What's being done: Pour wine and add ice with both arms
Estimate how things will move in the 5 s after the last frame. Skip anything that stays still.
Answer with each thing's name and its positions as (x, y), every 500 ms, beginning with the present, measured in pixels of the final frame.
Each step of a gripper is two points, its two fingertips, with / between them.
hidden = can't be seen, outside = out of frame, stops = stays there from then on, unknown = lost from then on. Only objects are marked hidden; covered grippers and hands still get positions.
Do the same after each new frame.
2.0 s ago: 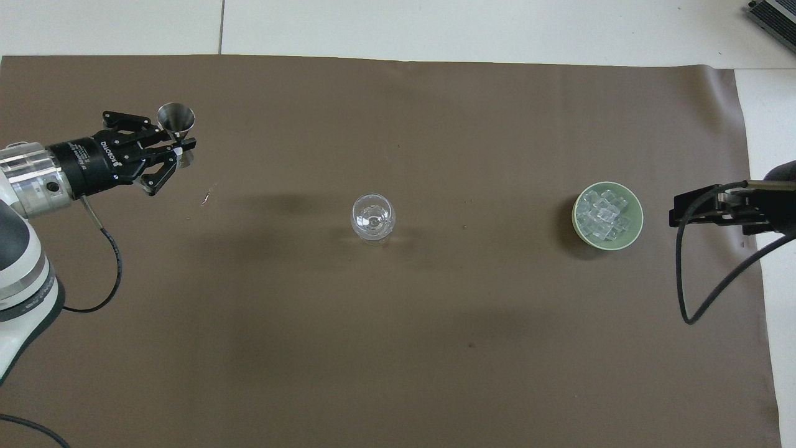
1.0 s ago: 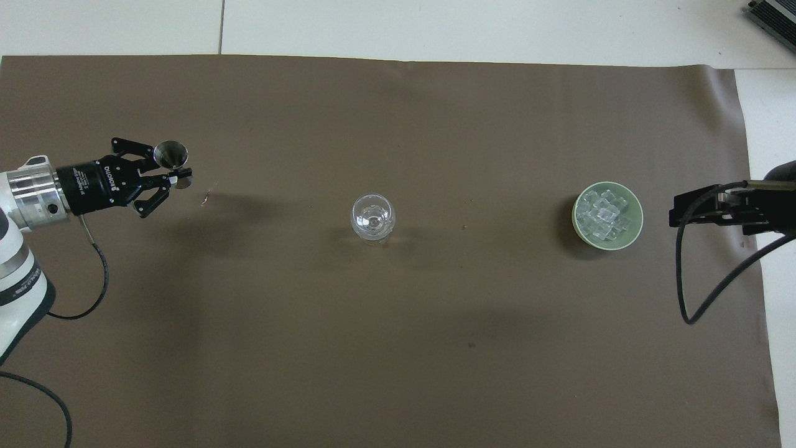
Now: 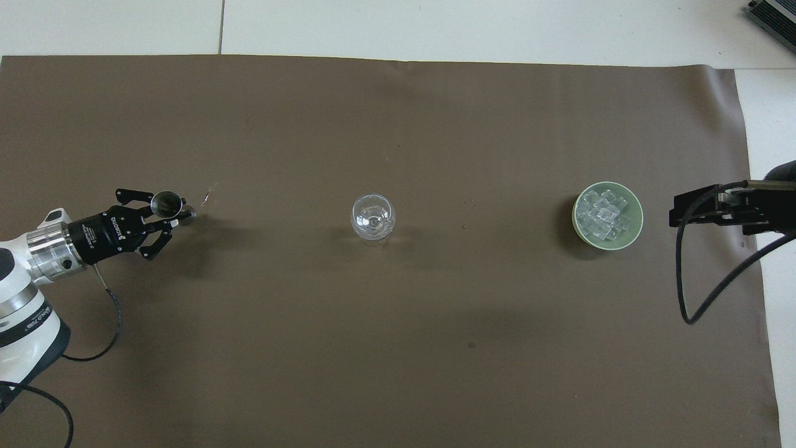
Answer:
robot's left gripper: (184, 201)/(189, 211) (190, 208)/(194, 217) (189, 208)/(194, 217) (186, 205)/(194, 223) (169, 190)/(189, 230) (167, 189)/(186, 231) (174, 206)/(184, 249) (156, 205)/(157, 250) (130, 193)/(118, 235) (116, 175)/(89, 209) (106, 169)/(60, 190)

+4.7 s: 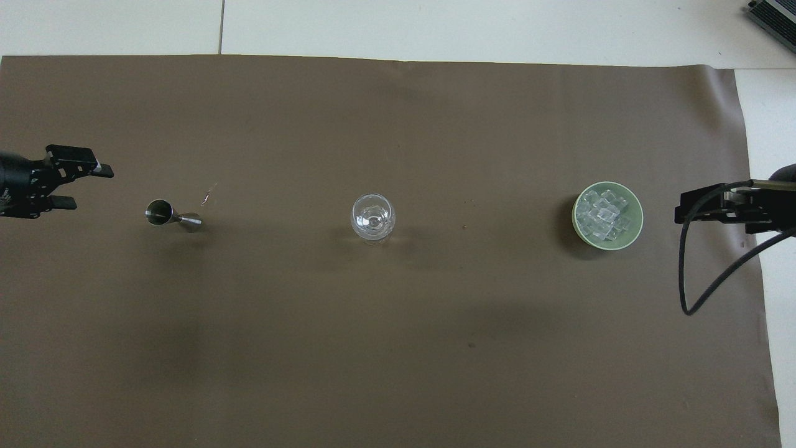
robot's left gripper: (108, 172)/(73, 201) (113, 163)/(58, 179) (63, 155)/outside (62, 160)/outside (68, 183)/outside (71, 195)/outside (69, 196)/outside (72, 200)/(2, 204) (70, 206)/outside (69, 212)/outside (66, 212)/outside
robot's right gripper: (746, 226)/(680, 216) (747, 228)/(680, 219) (746, 229)/(679, 220) (748, 230)/(682, 220) (756, 228)/(688, 218) (759, 231)/(693, 217) (723, 221)/(664, 211) (682, 219)/(630, 221) (646, 207)/(600, 212) (633, 211)/(591, 216) (619, 215)/(595, 218)

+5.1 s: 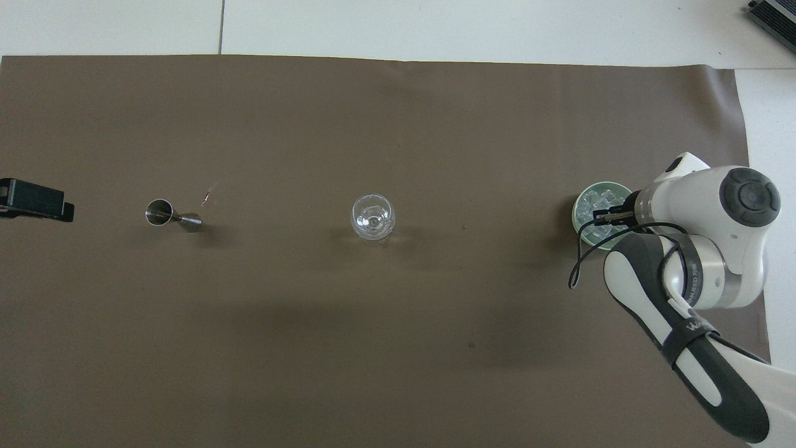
robot's right gripper: (617, 215)/(597, 218) (613, 215)/(598, 217) (623, 200)/(607, 201) (587, 183)/(569, 181) (498, 190)/(480, 185) (424, 190)/(408, 182) (386, 198)/(370, 190) (383, 204)/(367, 196) (373, 211)/(356, 204) (375, 210)/(357, 201) (385, 212)/(348, 193)

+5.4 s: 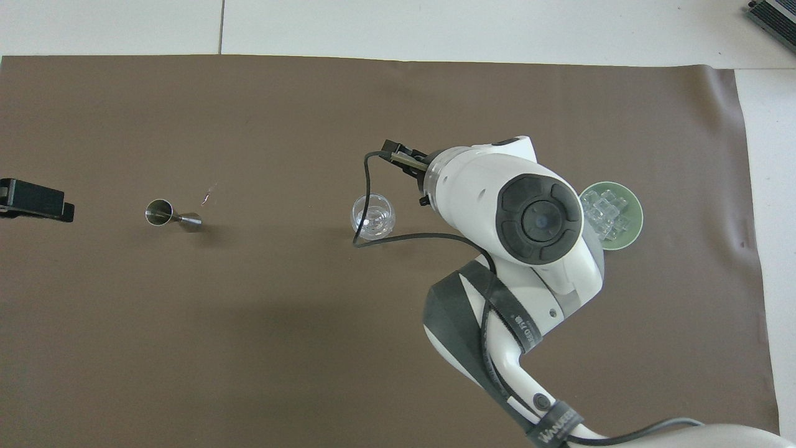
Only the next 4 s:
robot's right gripper: (446, 178)/(398, 154) (565, 157)/(511, 138) (660, 170)/(599, 153) (755, 200)/(686, 184) (772, 207)/(705, 193) stops

